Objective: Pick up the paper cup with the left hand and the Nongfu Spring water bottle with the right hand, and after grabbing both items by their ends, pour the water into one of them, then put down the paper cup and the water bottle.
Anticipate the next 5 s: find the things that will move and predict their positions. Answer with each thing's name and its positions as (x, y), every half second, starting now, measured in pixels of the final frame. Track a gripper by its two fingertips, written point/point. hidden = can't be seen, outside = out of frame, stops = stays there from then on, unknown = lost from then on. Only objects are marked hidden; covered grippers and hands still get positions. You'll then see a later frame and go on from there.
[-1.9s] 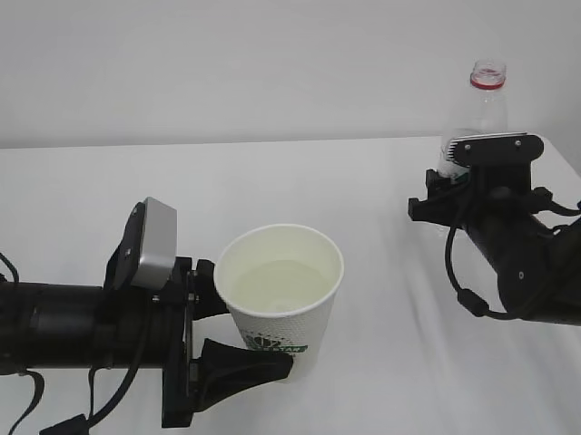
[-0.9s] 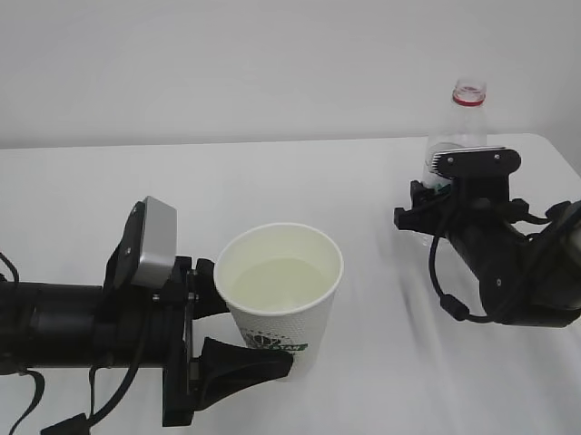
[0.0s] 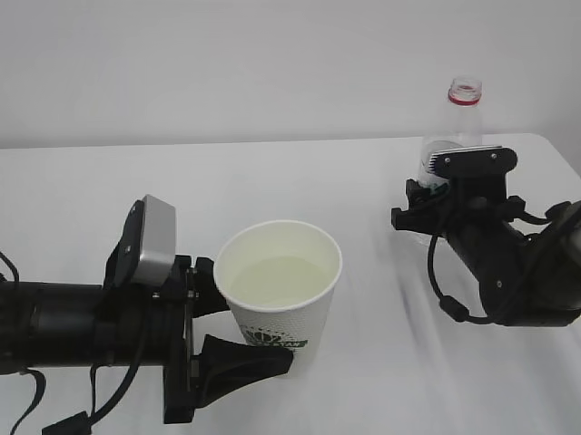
white paper cup: (279, 293) (279, 293) (278, 293) (278, 293) (278, 293) (278, 293) (278, 292) (277, 291) (277, 290) (276, 287) (273, 274)
clear water bottle with red label: (446, 169) (438, 172) stops
robot's left gripper: (273, 302)/(286, 353) (273, 302)/(286, 353) (272, 302)/(286, 353) (272, 303)/(286, 353) (272, 303)/(286, 353) (272, 303)/(286, 353) (272, 303)/(286, 353) (272, 302)/(286, 353) (272, 300)/(286, 350) (272, 299)/(286, 348) (268, 286)/(285, 331)
robot's right gripper: (411, 190)/(450, 185) (401, 188)/(446, 180) (400, 188)/(445, 180) (402, 188)/(448, 182) (405, 202)/(451, 195) (412, 202)/(459, 194) (416, 218)/(464, 210) (433, 209)/(484, 201) (456, 209)/(511, 200) (478, 213)/(536, 204) (492, 216)/(551, 206)

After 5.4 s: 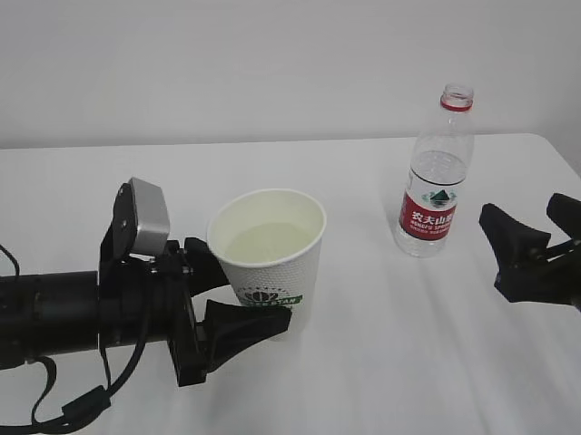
white paper cup: (268, 258) (254, 227) (232, 196) (208, 174) (175, 157) (129, 144) (86, 136) (49, 131) (5, 129) (2, 134) (3, 148)
robot's left gripper: (263, 271)/(283, 312) (249, 243)/(274, 277) (227, 215)/(257, 243) (201, 195)/(237, 217) (175, 183)/(213, 201) (124, 170)/(164, 183) (82, 164)/(124, 172) (43, 161)/(88, 165) outside/(42, 159) outside/(27, 159) outside/(31, 176)

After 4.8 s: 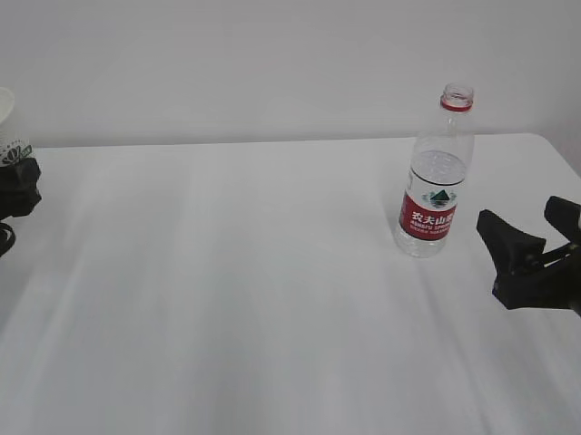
white paper cup: (1, 138) (4, 149) (10, 163) (23, 187) (37, 207) (37, 208) (40, 209) stops
robot's left gripper: outside/(28, 166) outside/(32, 177) outside/(38, 183) (12, 219)/(52, 214) (26, 233)/(68, 230) (23, 229)/(73, 225) (20, 259)/(71, 255) outside/(52, 264) outside/(41, 244) outside/(33, 210) outside
robot's right gripper: (485, 223)/(544, 209) (484, 225)/(543, 211) (484, 225)/(543, 212) (483, 230)/(541, 216) (483, 231)/(541, 216) (483, 231)/(541, 216) (483, 231)/(541, 217) (483, 231)/(541, 217) (490, 223)/(550, 210) (505, 212)/(568, 197) (508, 200)/(571, 183)

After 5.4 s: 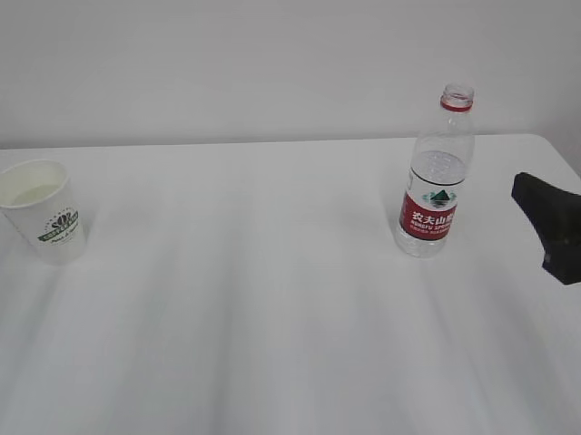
robot's right gripper: (521, 187)/outside (561, 174)/outside outside outside outside outside stops

